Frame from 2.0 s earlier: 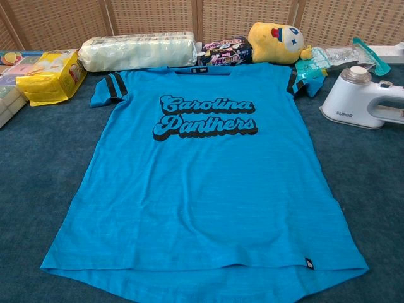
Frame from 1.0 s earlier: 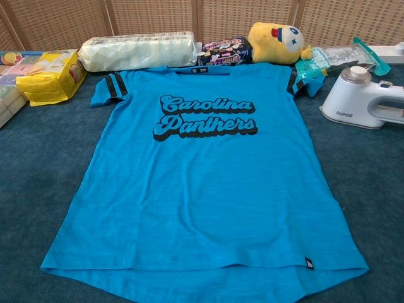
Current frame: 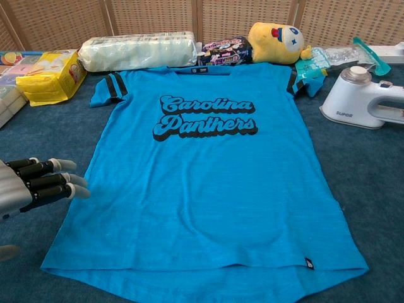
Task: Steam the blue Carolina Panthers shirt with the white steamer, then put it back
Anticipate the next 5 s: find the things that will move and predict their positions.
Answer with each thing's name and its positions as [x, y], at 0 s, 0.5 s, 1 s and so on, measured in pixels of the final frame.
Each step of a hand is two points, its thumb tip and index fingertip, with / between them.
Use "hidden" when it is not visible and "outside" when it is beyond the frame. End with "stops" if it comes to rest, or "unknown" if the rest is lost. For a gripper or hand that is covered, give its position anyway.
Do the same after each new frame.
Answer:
left robot hand: [20, 250]/[90, 195] [41, 256]/[109, 204] [58, 250]/[126, 201] [72, 249]/[117, 222] [70, 251]/[100, 234] [54, 249]/[71, 245] [55, 244]/[64, 247] [68, 239]/[63, 245] [94, 215]/[81, 219] [95, 215]/[108, 197] [77, 241]/[101, 198]

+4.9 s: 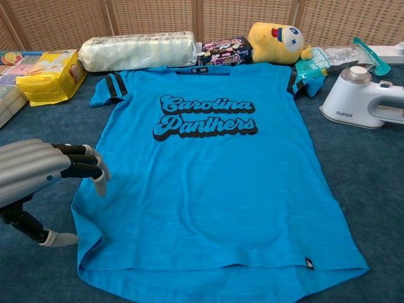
left robot hand: [78, 239]/[102, 196] [70, 246]/[94, 209] [77, 245]/[97, 218] [80, 245]/[83, 233] [78, 244]/[66, 236] [83, 211]/[69, 204] [81, 208]/[66, 202] [90, 209]/[76, 202] [95, 212]/[81, 205] [99, 211]/[85, 205] [101, 212]/[88, 205]
right robot hand: outside outside outside outside outside outside outside outside [403, 111]/[396, 59] [395, 106]/[386, 65] [397, 107]/[390, 79]

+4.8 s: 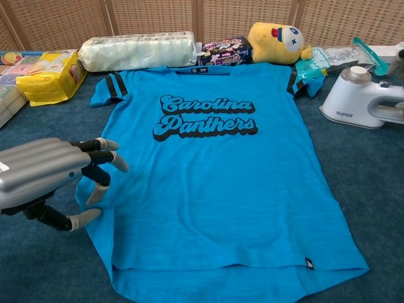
white handheld steamer: [369, 101] [369, 100] [369, 99] [368, 98] [365, 97] [358, 94] [359, 90] [368, 89] [370, 94] [366, 100] [359, 98]
right robot hand: [396, 106]/[388, 76] [398, 107]/[393, 83] [399, 107]/[398, 88] [397, 101]/[397, 85] [394, 101]/[395, 85] [382, 99]/[388, 85] [382, 91]/[390, 77] [396, 87]/[399, 72] [401, 94]/[401, 77] [398, 104]/[398, 86] [383, 104]/[385, 87]

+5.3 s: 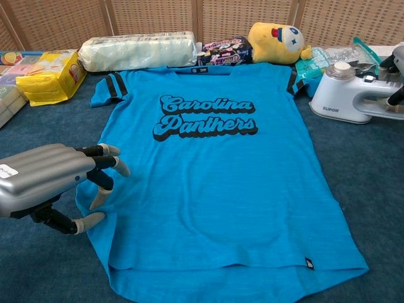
white handheld steamer: [357, 95] [360, 86] [356, 82] [335, 97] [306, 129] [270, 140] [255, 147] [271, 147] [274, 145] [256, 144] [258, 140]
right robot hand: [377, 101]/[381, 84] [378, 90]/[386, 74] [373, 87]/[384, 70] [351, 103]/[358, 83] [319, 132]/[321, 112] [286, 145]/[286, 124] [271, 152]/[271, 131] [290, 152]/[288, 131] [293, 150]/[292, 130] [273, 150]/[273, 130] [276, 144]/[276, 125]

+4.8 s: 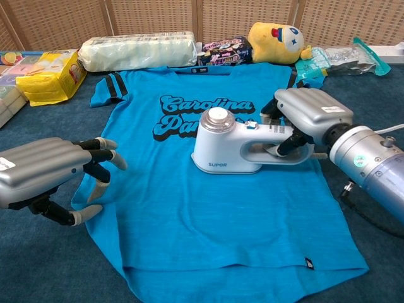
white handheld steamer: [248, 143] [274, 134] [285, 122] [276, 123] [270, 136] [272, 153] [274, 158] [278, 152] [278, 136] [260, 138] [242, 152]
right robot hand: [266, 149]/[265, 129] [292, 137]/[292, 118] [303, 126]/[304, 109] [295, 128]/[295, 110] [289, 140]/[288, 121] [293, 159]/[291, 139] [297, 161]/[294, 140] [301, 153]/[298, 133] [299, 139]/[297, 121] [280, 142]/[278, 124] [262, 158]/[258, 140]

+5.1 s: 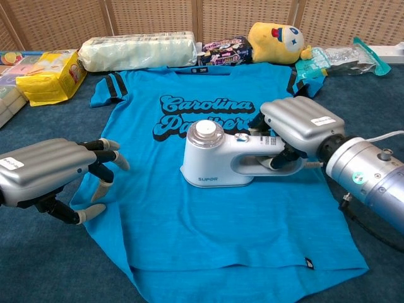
white handheld steamer: [239, 155] [252, 172] [275, 182] [291, 149] [310, 109] [334, 82] [354, 77] [364, 84] [363, 95] [362, 98] [362, 98]
right robot hand: [259, 162]/[255, 143] [276, 177]/[270, 155] [300, 185]/[294, 163] [311, 148]/[308, 125] [327, 109]/[330, 86] [350, 84]/[359, 64] [373, 78]/[385, 60] [385, 85]/[397, 68] [386, 97]/[391, 79] [387, 107]/[387, 60] [387, 111]/[386, 56]

